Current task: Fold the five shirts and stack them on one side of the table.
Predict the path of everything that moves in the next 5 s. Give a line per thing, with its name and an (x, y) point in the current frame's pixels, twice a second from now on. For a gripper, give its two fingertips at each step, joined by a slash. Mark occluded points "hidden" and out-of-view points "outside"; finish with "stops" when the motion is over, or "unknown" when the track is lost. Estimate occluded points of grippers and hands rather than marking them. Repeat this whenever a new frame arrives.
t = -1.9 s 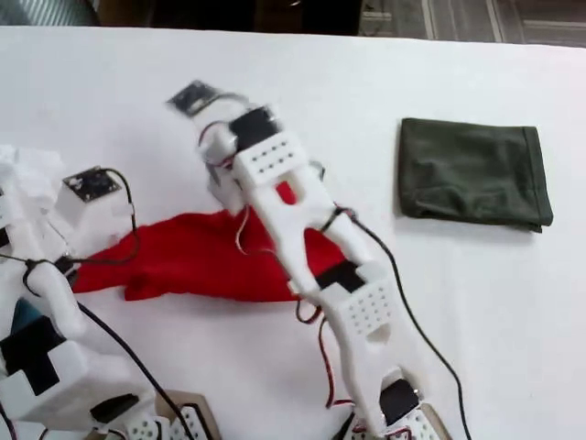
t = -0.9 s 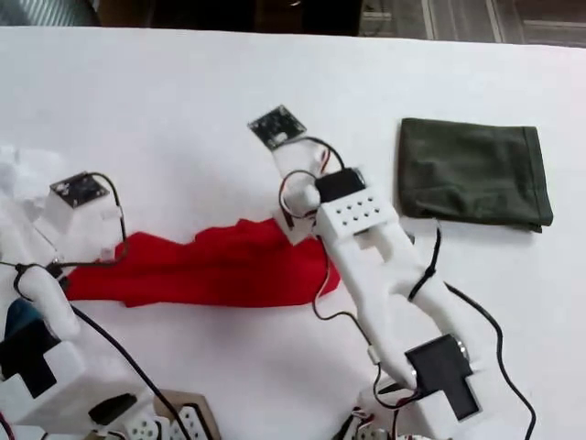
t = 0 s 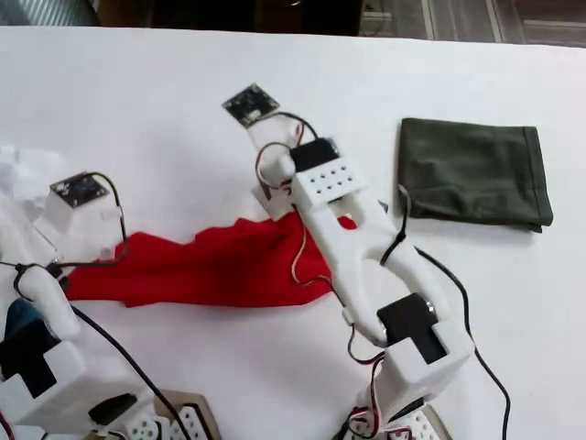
red T-shirt: (223, 265) (223, 265) (223, 265) (223, 264) (226, 260) (237, 249) (231, 228) (208, 232) (216, 248) (211, 253) (211, 254)
left gripper: (68, 280)/(63, 276) (68, 280)/(63, 276) (68, 280)/(63, 276) (68, 280)/(63, 276) (70, 281)/(65, 277) (92, 274)/(87, 269) (69, 212)/(64, 207) (60, 203)/(54, 197) (79, 282)/(73, 277) (69, 297)/(65, 292) (62, 292)/(58, 288)
right gripper: (277, 206)/(301, 189) (283, 220)/(305, 203) (286, 224)/(303, 210) (299, 220)/(305, 215) (319, 204)/(325, 200) (335, 180)/(342, 175) (381, 92)/(390, 89) (374, 69)/(391, 64) (294, 143)/(321, 131) (244, 193)/(266, 181) (267, 176)/(290, 164)

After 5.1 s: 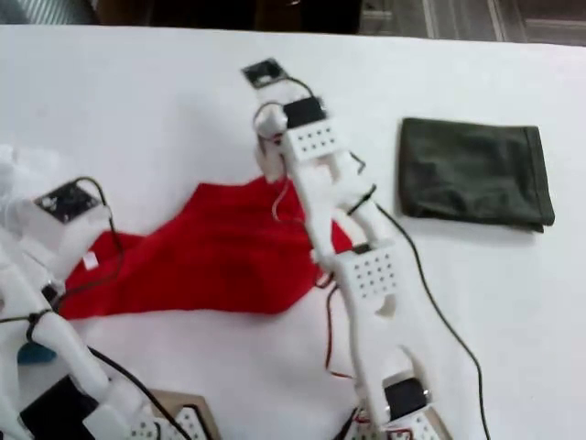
red T-shirt: (211, 254) (211, 254) (211, 254) (211, 254) (212, 252) (213, 250) (214, 247) (227, 213) (227, 178) (247, 168) (283, 195)
left gripper: (61, 291)/(57, 287) (61, 290)/(56, 286) (60, 290)/(56, 285) (60, 290)/(56, 285) (60, 290)/(56, 285) (60, 290)/(56, 285) (60, 290)/(56, 285) (73, 232)/(67, 227) (62, 181)/(56, 175) (34, 177)/(24, 167) (30, 186)/(18, 176)
right gripper: (270, 170)/(294, 159) (261, 186)/(283, 174) (256, 190)/(277, 179) (258, 193)/(270, 186) (263, 189)/(269, 185) (267, 178)/(273, 174) (271, 167)/(277, 163) (299, 92)/(306, 89) (356, 31)/(366, 28) (445, 24)/(462, 20) (518, 68)/(542, 62)

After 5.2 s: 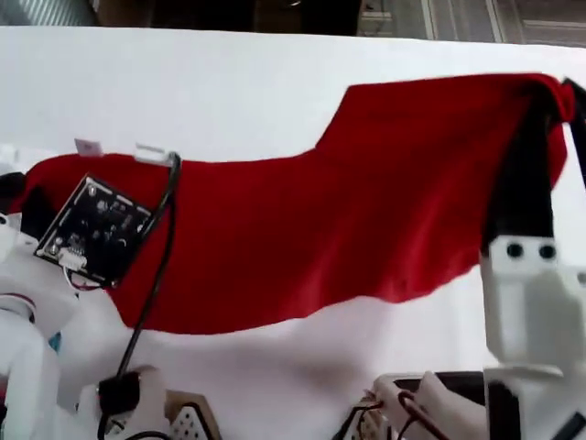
red T-shirt: (298, 211) (307, 265) (309, 271) (311, 276) (296, 250) (272, 203) (258, 190) (253, 199) (252, 206) (259, 221) (266, 245)
left gripper: (35, 189)/(23, 180) (28, 206)/(15, 196) (30, 210)/(16, 200) (32, 215)/(18, 205) (48, 194)/(36, 185) (73, 155)/(64, 148) (104, 131)/(97, 126) (116, 135)/(111, 131) (109, 146)/(104, 141) (108, 203)/(103, 199) (117, 233)/(113, 228)
right gripper: (541, 90)/(567, 82) (584, 233)/(584, 228) (584, 238)/(584, 233) (584, 243)/(584, 237) (534, 171)/(538, 167) (448, 49)/(458, 48) (389, 24)/(399, 23) (368, 58)/(376, 56) (369, 78)/(376, 76) (384, 87)/(391, 85) (385, 178)/(393, 174)

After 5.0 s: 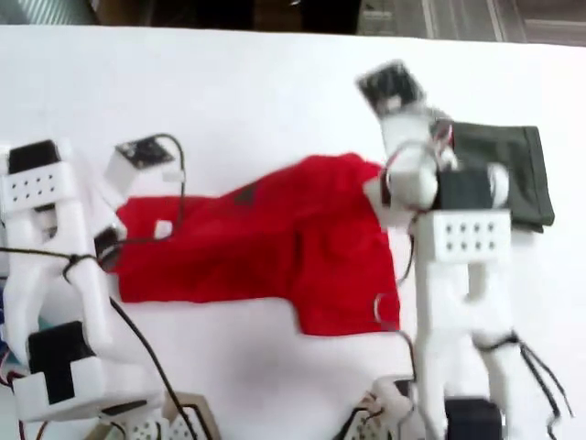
left gripper: (117, 233)/(113, 228) (131, 253)/(126, 249) (144, 274)/(139, 269) (132, 264)/(115, 249) (122, 239)/(94, 215) (140, 229)/(112, 206) (135, 225)/(108, 202) (129, 221)/(103, 198) (145, 234)/(127, 216) (135, 202)/(127, 195) (139, 200)/(129, 191)
right gripper: (385, 178)/(393, 174) (392, 221)/(399, 217) (398, 264)/(404, 261) (401, 270)/(418, 263) (387, 241)/(413, 230) (356, 206)/(384, 194) (351, 202)/(378, 190) (346, 199)/(372, 187) (347, 210)/(370, 199) stops

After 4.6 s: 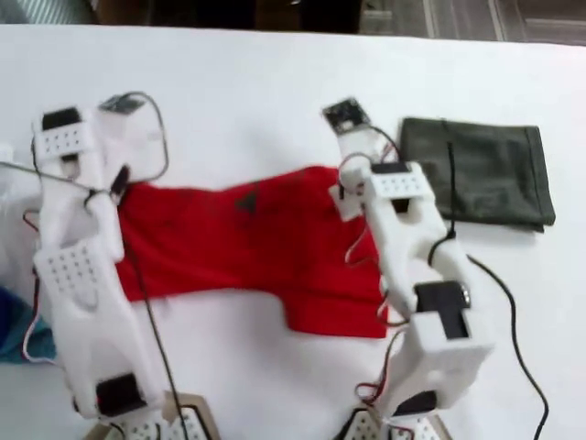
left gripper: (131, 193)/(125, 189) (141, 201)/(130, 191) (150, 209)/(135, 194) (160, 216)/(140, 196) (123, 246)/(97, 222) (115, 287)/(89, 262) (119, 294)/(96, 270) (123, 283)/(107, 267) (124, 257)/(118, 252) (129, 242)/(123, 236) (126, 259)/(112, 244)
right gripper: (346, 207)/(368, 196) (344, 208)/(366, 197) (341, 209)/(364, 197) (339, 210)/(362, 198) (350, 209)/(377, 196) (354, 218)/(381, 204) (357, 224)/(384, 209) stops

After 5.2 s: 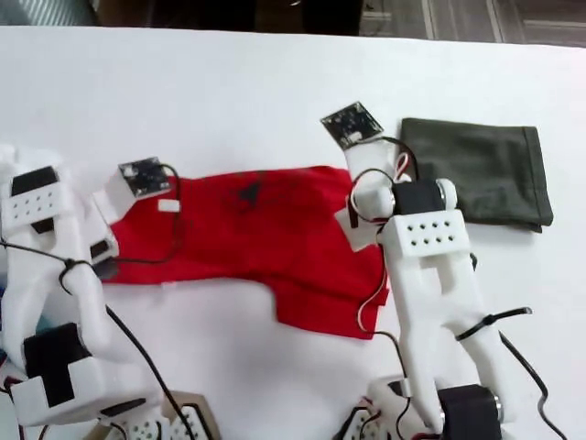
left gripper: (121, 269)/(98, 245) (127, 285)/(105, 264) (125, 272)/(119, 267) (133, 224)/(127, 218) (129, 242)/(124, 236) (142, 228)/(130, 218) (155, 214)/(137, 200) (168, 201)/(144, 181) (152, 192)/(135, 176) (144, 180)/(137, 174) (128, 173)/(122, 168)
right gripper: (357, 224)/(384, 209) (357, 224)/(384, 209) (357, 224)/(384, 209) (357, 224)/(384, 209) (357, 224)/(384, 209) (351, 212)/(378, 199) (344, 201)/(373, 189) (338, 190)/(367, 180) (318, 180)/(342, 172) (349, 179)/(359, 176) (328, 188)/(343, 180)

